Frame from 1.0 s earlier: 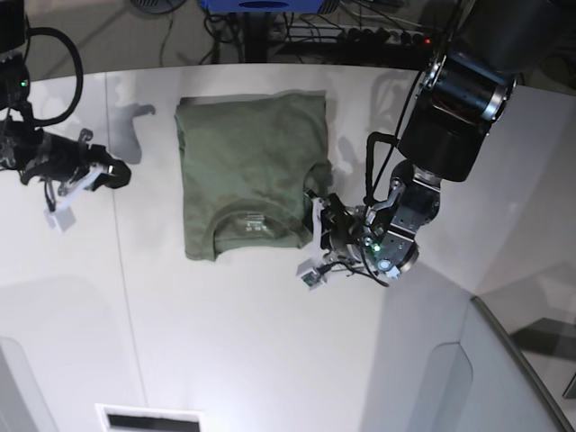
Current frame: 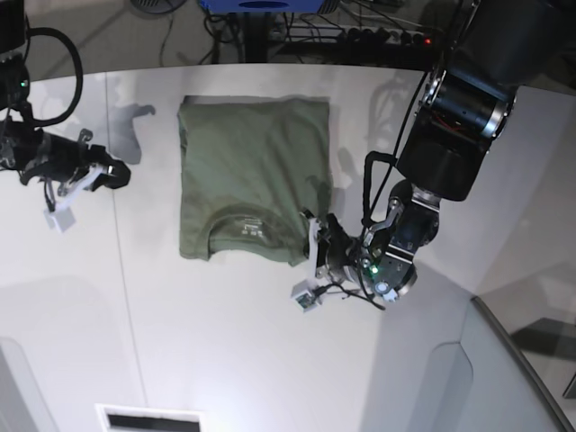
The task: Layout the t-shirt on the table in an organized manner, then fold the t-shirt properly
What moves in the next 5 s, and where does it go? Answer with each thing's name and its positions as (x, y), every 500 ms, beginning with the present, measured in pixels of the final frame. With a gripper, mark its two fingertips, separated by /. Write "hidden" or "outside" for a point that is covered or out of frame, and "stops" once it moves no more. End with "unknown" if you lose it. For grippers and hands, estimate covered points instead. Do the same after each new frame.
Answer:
robot's left gripper: (313, 252)/(312, 251) (307, 265)/(303, 260) (307, 303)/(292, 283) (266, 177)/(266, 177) (296, 150)/(296, 150) (304, 127)/(304, 127) (361, 155)/(360, 155) (381, 31)/(381, 31) outside outside (354, 10)/(354, 10)
robot's right gripper: (131, 183)/(131, 183) (131, 184)/(131, 184) (133, 180)/(132, 179) (222, 141)/(221, 141) (246, 140)/(246, 141) (212, 126)/(212, 126) (193, 130)/(193, 130) (129, 27)/(129, 27) outside outside outside

